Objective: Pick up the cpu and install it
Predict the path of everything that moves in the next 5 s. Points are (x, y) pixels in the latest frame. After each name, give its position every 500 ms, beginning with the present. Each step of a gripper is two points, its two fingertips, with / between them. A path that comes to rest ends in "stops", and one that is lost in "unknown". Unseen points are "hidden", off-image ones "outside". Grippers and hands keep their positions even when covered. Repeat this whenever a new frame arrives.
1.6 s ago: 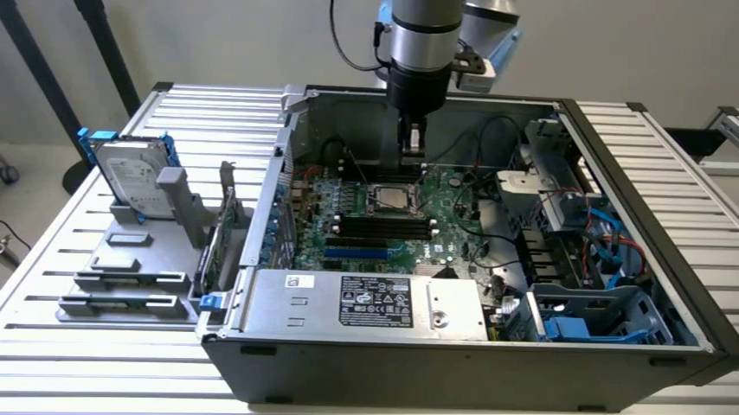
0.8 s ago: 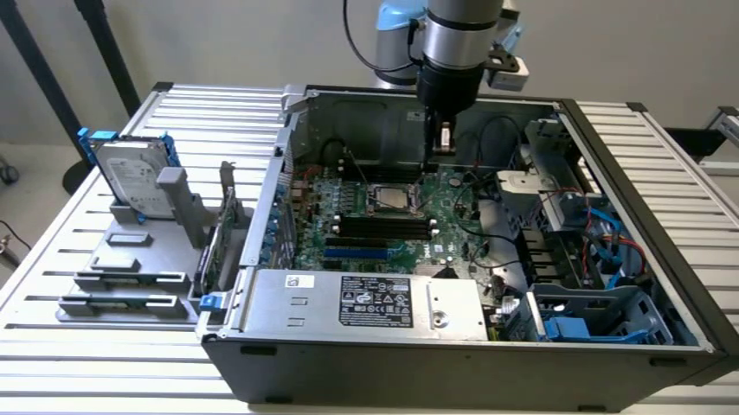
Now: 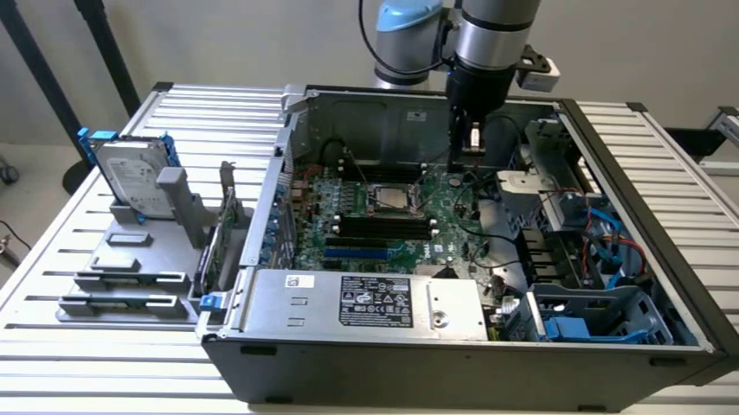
metal CPU socket cover frame: (432, 181) (432, 181) (432, 181) (432, 181) (431, 180) (426, 178) (416, 176) (403, 186) (393, 196) stops
gripper: (451, 171)/(451, 171) (457, 172)/(457, 172) (455, 171)/(454, 171) (451, 174)/(451, 173) (448, 177)/(448, 177) (438, 176)/(438, 176) (427, 176)/(427, 176) (415, 175)/(415, 175) (403, 174)/(403, 174) (392, 175)/(392, 175) (380, 177)/(380, 177)

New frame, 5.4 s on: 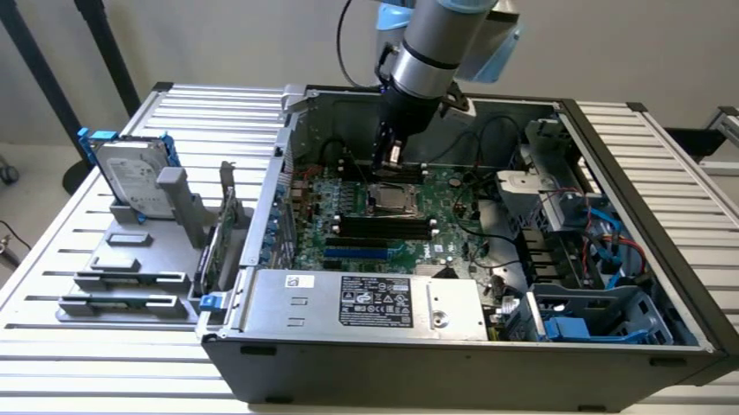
gripper: (374, 180)/(374, 180) (372, 186)/(372, 186) (371, 190)/(371, 190) (370, 194)/(370, 194) (368, 197)/(368, 197) (368, 195)/(368, 194) (361, 192)/(361, 192) (354, 191)/(354, 191) stops

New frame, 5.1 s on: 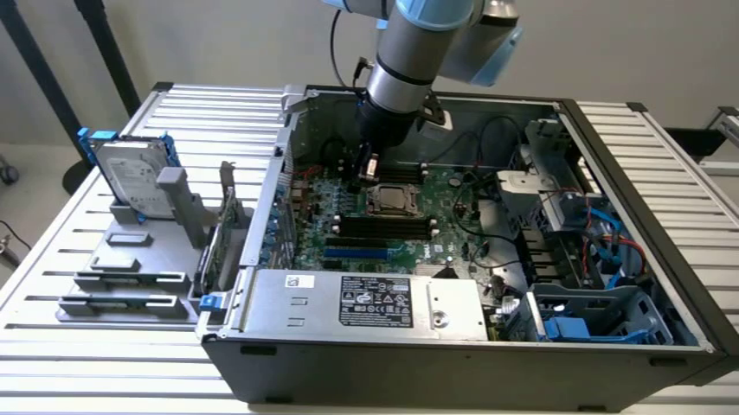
gripper: (354, 191)/(354, 191) (348, 188)/(348, 187) (344, 179)/(344, 179) (343, 176)/(343, 176) (343, 175)/(343, 175) (344, 171)/(344, 171) (344, 165)/(344, 165) (345, 163)/(345, 162) stops

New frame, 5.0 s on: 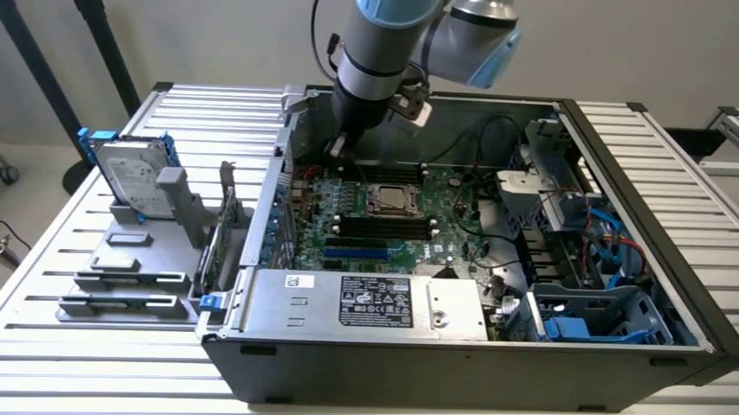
thin metal socket lever: (358, 167) (359, 166) (360, 166) (362, 165) (366, 164) (370, 164) (374, 164) (384, 169) stops
gripper: (342, 159)/(342, 159) (343, 157)/(343, 157) (345, 154)/(345, 154) (346, 154)/(346, 154) (351, 155)/(351, 155) (358, 156)/(358, 155) (364, 157)/(364, 156) (369, 158)/(370, 158) (371, 162)/(371, 162) (371, 167)/(371, 167) (372, 171)/(372, 171)

